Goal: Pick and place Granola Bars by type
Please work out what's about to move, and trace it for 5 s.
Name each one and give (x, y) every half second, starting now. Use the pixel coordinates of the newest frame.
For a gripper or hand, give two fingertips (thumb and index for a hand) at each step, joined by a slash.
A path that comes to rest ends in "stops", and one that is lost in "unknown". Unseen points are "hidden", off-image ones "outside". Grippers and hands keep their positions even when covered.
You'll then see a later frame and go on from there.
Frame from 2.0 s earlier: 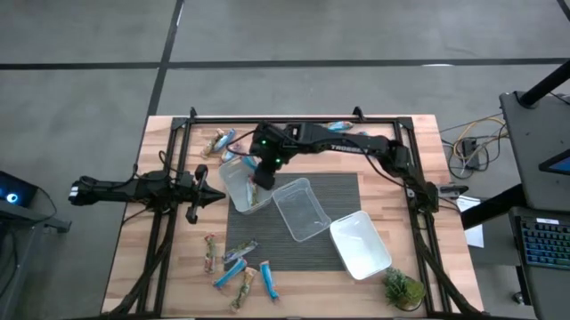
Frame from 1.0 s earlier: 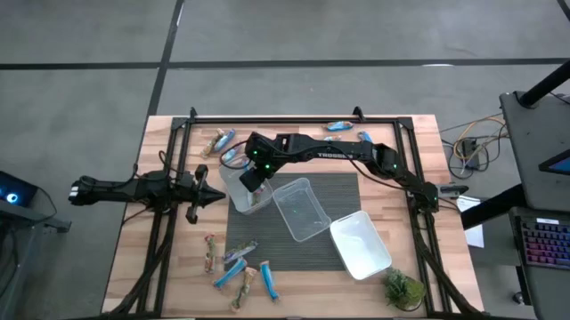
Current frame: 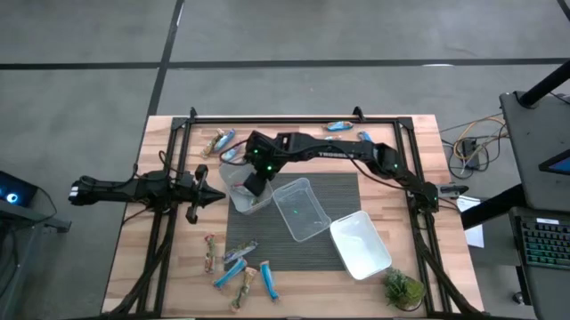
hand on the left: outside outside outside outside outside outside (353, 313)/(346, 308) (350, 314)/(342, 309) (344, 310)/(336, 305) (331, 300)/(324, 295) (324, 313)/(320, 291)
hand on the right: outside outside outside outside outside outside (373, 318)/(377, 312) (371, 318)/(374, 311) (365, 318)/(367, 306) (359, 318)/(356, 301) (355, 316)/(351, 296)
robot's right gripper: (249, 187)/(252, 183) (258, 179)/(258, 179) (281, 171)/(281, 171) (297, 165)/(297, 165) (323, 159)/(323, 159) (330, 156)/(330, 156) (331, 144)/(330, 139) (333, 146)/(332, 134) (330, 142)/(328, 130) (324, 145)/(321, 134) (321, 148)/(319, 137)

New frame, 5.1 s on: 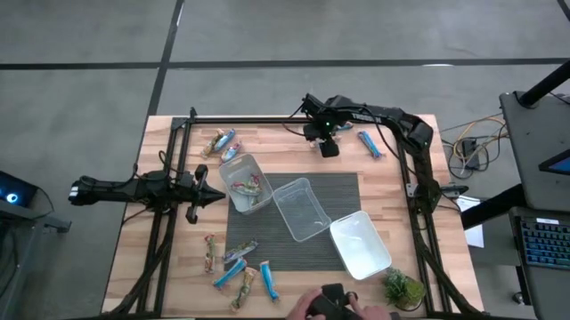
blue and brown granola bar: (326, 141) (326, 141) (326, 141) (326, 141) (326, 141) (325, 137) (326, 135) (341, 145) (357, 167) (370, 190) (373, 203)
hand on the left: (323, 316)/(320, 290) (322, 313)/(318, 287) (321, 312)/(318, 287) (321, 310)/(318, 286) (321, 311)/(316, 287) (323, 316)/(316, 290) (336, 307)/(327, 300) outside outside outside outside
robot's right gripper: (322, 147)/(319, 137) (322, 146)/(319, 136) (321, 148)/(318, 138) (321, 147)/(319, 139) (320, 144)/(319, 141) (318, 140)/(318, 137) (316, 137)/(316, 134) (333, 149)/(333, 147) (350, 173)/(350, 170) (365, 194)/(365, 191) (367, 206)/(366, 203)

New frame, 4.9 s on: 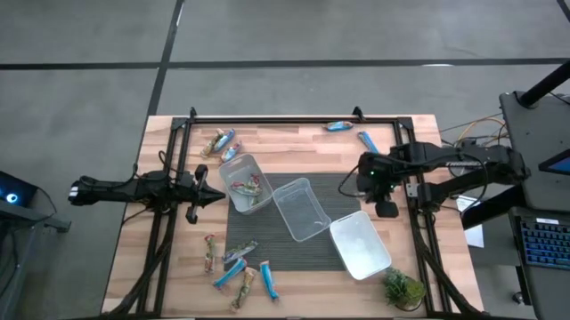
blue and brown granola bar: (373, 200) (374, 213) (374, 225) (372, 230) (372, 233) (371, 234) (371, 232) (369, 223) (366, 217) (362, 215) (361, 215)
robot's right gripper: (367, 203)/(366, 200) (366, 219)/(365, 216) (367, 230)/(367, 228) (367, 233)/(367, 230) (364, 235)/(365, 232) (362, 236)/(363, 233) (360, 235)/(361, 233) (357, 222)/(358, 220) (356, 214)/(357, 212) (349, 211)/(350, 210) (349, 211)/(350, 210)

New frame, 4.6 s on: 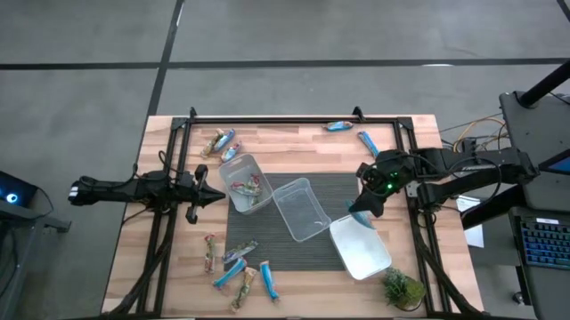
blue and brown granola bar: (361, 215) (361, 215) (360, 215) (358, 217) (357, 218) (357, 218) (356, 218) (356, 219) (359, 225) (364, 231) (361, 232)
robot's right gripper: (349, 211)/(350, 210) (349, 211)/(350, 210) (349, 212)/(350, 210) (348, 215)/(348, 214) (346, 214)/(345, 213) (346, 214)/(345, 213) (346, 214)/(345, 213) (346, 214)/(345, 213) (349, 221)/(349, 220) (356, 228)/(357, 227) (350, 228)/(351, 227)

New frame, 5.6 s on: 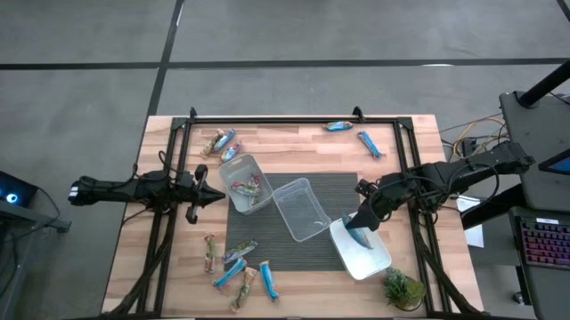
blue and brown granola bar: (356, 234) (356, 234) (354, 234) (354, 233) (354, 233) (356, 234) (363, 238) (371, 243) stops
robot's right gripper: (346, 228)/(347, 227) (348, 229)/(349, 228) (345, 229)/(345, 228) (344, 229)/(344, 228) (344, 229)/(344, 228) (344, 229)/(344, 228) (354, 232)/(354, 230) (362, 240)/(364, 239) (362, 236)/(364, 235) stops

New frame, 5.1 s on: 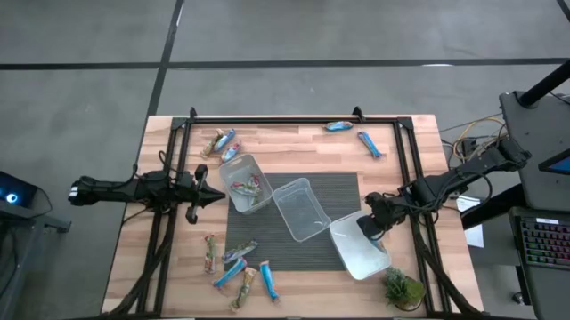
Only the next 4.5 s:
blue and brown granola bar: (373, 238) (373, 238) (373, 238) (368, 238) (362, 239) stops
robot's right gripper: (365, 233)/(367, 232) (365, 233)/(367, 232) (365, 233)/(367, 232) (365, 233)/(368, 232) (363, 234)/(368, 231) (361, 234)/(361, 234) (353, 223)/(353, 223) (357, 188)/(357, 188) (360, 166)/(360, 166) (360, 151)/(360, 151)

